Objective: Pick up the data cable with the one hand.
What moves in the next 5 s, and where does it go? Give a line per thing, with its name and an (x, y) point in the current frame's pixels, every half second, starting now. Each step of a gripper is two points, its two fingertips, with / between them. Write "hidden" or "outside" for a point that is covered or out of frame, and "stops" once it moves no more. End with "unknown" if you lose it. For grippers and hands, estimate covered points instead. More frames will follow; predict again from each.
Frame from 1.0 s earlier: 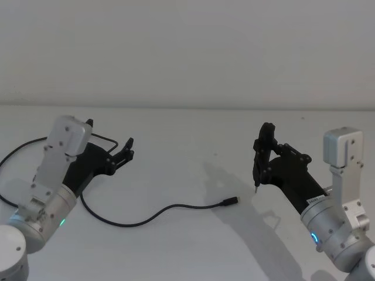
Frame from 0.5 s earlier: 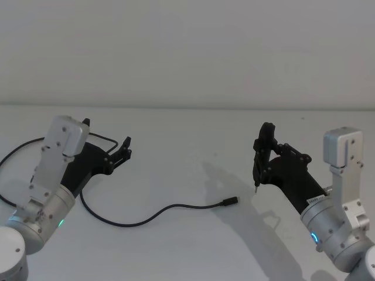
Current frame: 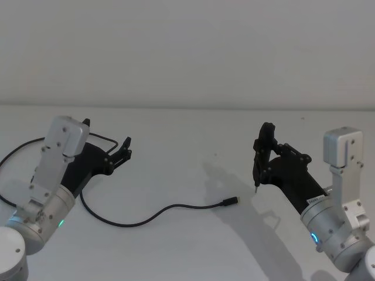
left gripper: (87, 119)/(129, 138) (90, 122)/(131, 141) (96, 126)/(136, 146) (114, 136)/(148, 162) (130, 154)/(158, 184) (142, 170)/(166, 201) (149, 179)/(172, 209) (153, 184)/(175, 213) (158, 189)/(179, 217) (163, 194)/(178, 215) (167, 199)/(174, 208)

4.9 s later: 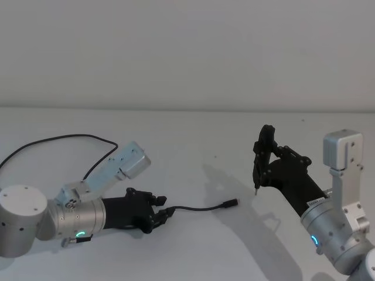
black data cable: (101, 185) (99, 181) (100, 179) (101, 176) stops
black test pen: (260, 163) (260, 160) (260, 155) (258, 147) (254, 148) (253, 144) stops
left gripper: (166, 199)/(175, 210) (167, 199)/(170, 204) (169, 194)/(172, 200) (173, 186)/(175, 192) (174, 185)/(177, 191) stops
right gripper: (265, 127)/(272, 128) (265, 124)/(272, 125) (266, 119)/(273, 119) (267, 110)/(275, 110) (264, 110)/(271, 112) (263, 105)/(271, 107) (263, 103)/(270, 104) stops

